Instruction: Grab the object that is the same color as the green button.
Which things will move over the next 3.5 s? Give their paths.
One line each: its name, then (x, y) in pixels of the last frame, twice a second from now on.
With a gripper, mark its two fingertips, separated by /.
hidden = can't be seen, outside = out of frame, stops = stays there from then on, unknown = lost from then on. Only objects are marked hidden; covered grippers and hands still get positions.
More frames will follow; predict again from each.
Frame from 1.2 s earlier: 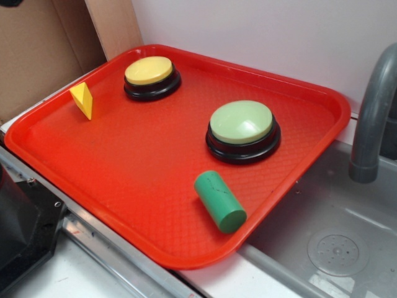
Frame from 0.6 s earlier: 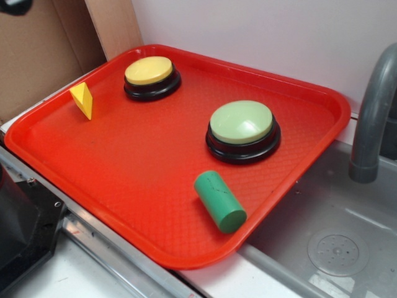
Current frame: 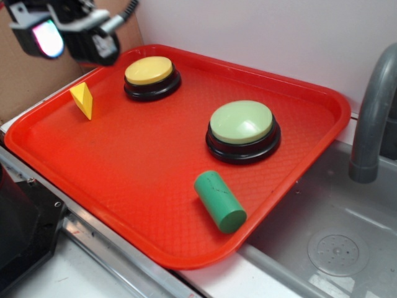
green cylinder block: (220, 202) (220, 202) (220, 202) (211, 205) (210, 208) (184, 167) (150, 119) (105, 63)
robot's right gripper: (67, 63)/(110, 66) (140, 144)/(196, 142) (186, 191)/(246, 187) (192, 214)/(251, 204) (198, 219)/(244, 210) (180, 193)/(226, 193) (144, 118)/(184, 123) (111, 58)/(140, 64)

